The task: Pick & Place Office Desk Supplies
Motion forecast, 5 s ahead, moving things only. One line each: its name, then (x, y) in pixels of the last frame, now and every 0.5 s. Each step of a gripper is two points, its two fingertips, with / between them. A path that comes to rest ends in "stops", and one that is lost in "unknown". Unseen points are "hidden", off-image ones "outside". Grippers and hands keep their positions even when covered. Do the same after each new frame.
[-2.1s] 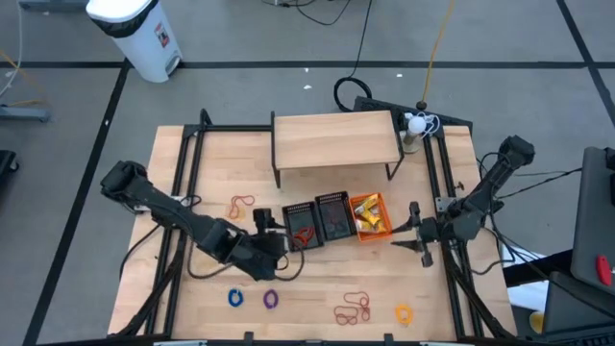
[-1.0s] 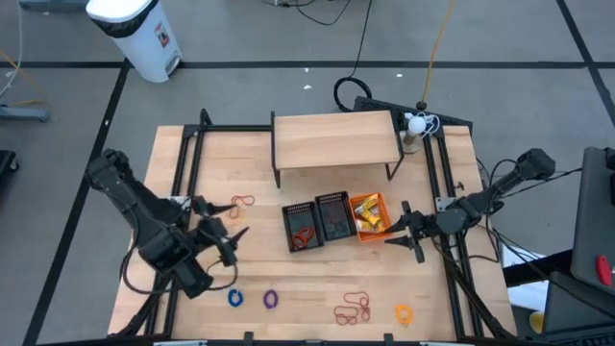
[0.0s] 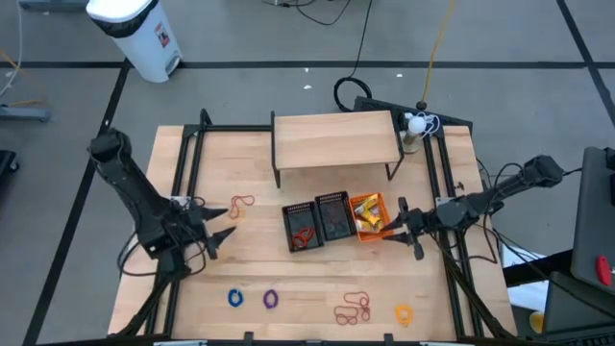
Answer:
robot's left gripper: (229, 211)/(236, 227) (244, 208)/(252, 224) (257, 199)/(261, 213) (256, 184)/(260, 198) (255, 182)/(260, 193) (252, 178)/(259, 189) (255, 183)/(260, 194) (260, 186)/(260, 186) (271, 174)/(271, 174) (263, 198)/(263, 198) (254, 202)/(256, 204)

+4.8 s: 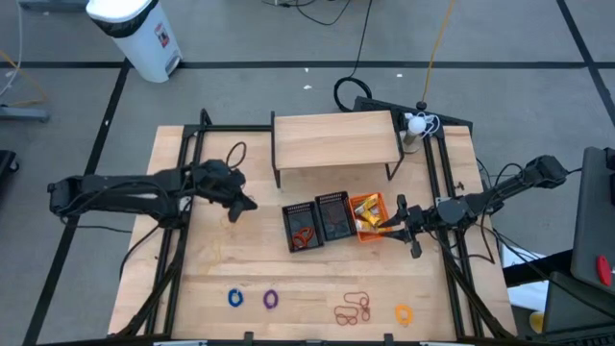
robot's left gripper: (257, 206)/(257, 208) (237, 198)/(243, 203) (233, 195)/(241, 201) (232, 198)/(241, 203) (230, 198)/(239, 203) (229, 198)/(239, 203) (229, 197)/(238, 202) (229, 199)/(239, 204) (230, 202)/(240, 207) (230, 201)/(240, 205) (232, 205)/(242, 210)

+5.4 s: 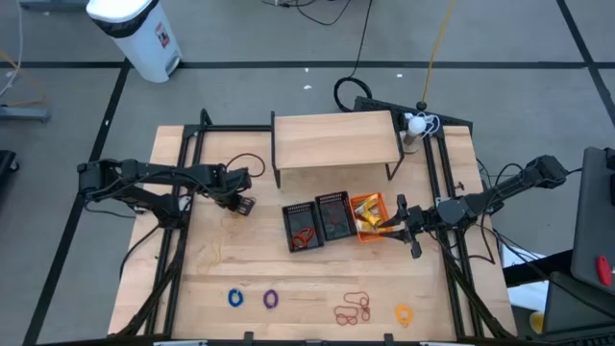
red rubber band: (242, 205) (252, 202) (263, 216) (279, 219) (290, 217) (301, 212) (315, 206) (327, 204) (328, 202) (328, 205) (330, 208)
robot's left gripper: (236, 209)/(237, 210) (247, 205)/(247, 205) (260, 209)/(261, 209) (279, 214)/(279, 214) (289, 213)/(289, 213) (302, 208)/(302, 208) (316, 203)/(316, 203) (326, 199)/(326, 199) (327, 196)/(327, 196) (327, 202)/(327, 202) (327, 201)/(327, 202)
robot's right gripper: (379, 233)/(378, 227) (379, 233)/(378, 227) (379, 233)/(378, 227) (379, 230)/(377, 224) (368, 221)/(368, 214) (347, 211)/(346, 203) (343, 210)/(344, 201) (343, 210)/(343, 201) (341, 212)/(340, 203) (327, 205)/(328, 197) (328, 201)/(328, 201)

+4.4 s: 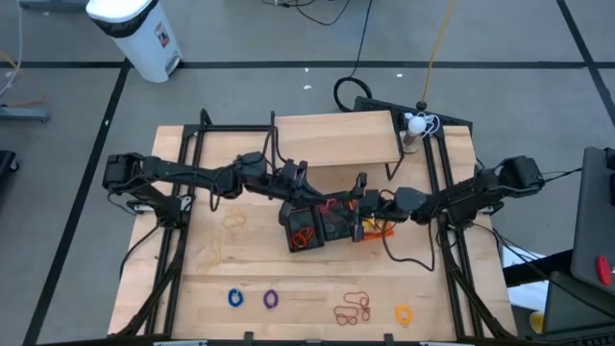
robot's left gripper: (327, 201)/(327, 201) (327, 201)/(327, 202) (328, 198)/(326, 204) (324, 187)/(324, 196) (321, 189)/(320, 196) (321, 190)/(320, 197) (320, 190)/(320, 197) (292, 226)/(288, 236) (277, 268)/(271, 279) (284, 281)/(280, 293) (292, 265)/(291, 277)
robot's right gripper: (327, 206)/(328, 197) (328, 201)/(328, 201) (328, 201)/(328, 201) (328, 205)/(328, 205) (330, 204)/(330, 204) (329, 209)/(330, 204) (328, 210)/(329, 202) (345, 217)/(345, 209) (358, 243)/(357, 237) (378, 270)/(377, 265) (391, 302)/(392, 297)

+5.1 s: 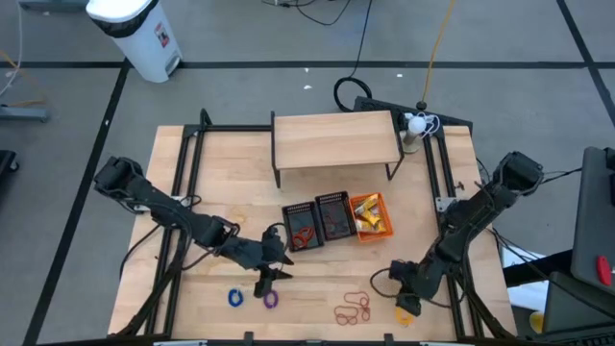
robot's left gripper: (293, 266)/(292, 277) (298, 270)/(297, 281) (296, 274)/(295, 286) stops
robot's right gripper: (397, 306)/(398, 302) (401, 310)/(401, 306) (403, 299)/(403, 295) (401, 304)/(401, 299) (399, 301)/(397, 295) (409, 299)/(405, 294) (414, 297)/(409, 292) (412, 297)/(405, 288) (414, 299)/(402, 285) (412, 310)/(400, 296) (425, 323)/(409, 311)

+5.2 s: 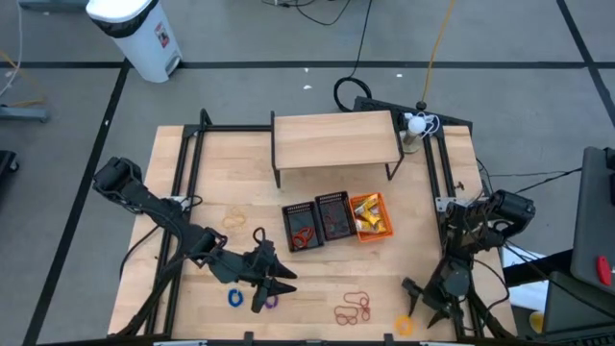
yellow spiral hair tie: (404, 325) (398, 327) (396, 326) (394, 325) (390, 318) (384, 302) (377, 286) (367, 264) (356, 239) (353, 235) (350, 231)
robot's left gripper: (297, 279)/(296, 290) (297, 279)/(296, 290) (297, 279)/(296, 290) (297, 279)/(296, 290) (297, 279)/(296, 290) (297, 279)/(296, 290) (300, 275)/(298, 288) (309, 245)/(308, 259) (315, 221)/(316, 234) (321, 218)/(321, 230) (327, 223)/(327, 235)
robot's right gripper: (429, 330)/(412, 319) (413, 332)/(398, 318) (406, 329)/(393, 314) (405, 330)/(392, 315) (402, 324)/(394, 315) (391, 315)/(391, 313) (375, 301)/(375, 300) (366, 263)/(365, 261) (352, 240)/(352, 238) (348, 229)/(348, 228) (346, 232)/(346, 230)

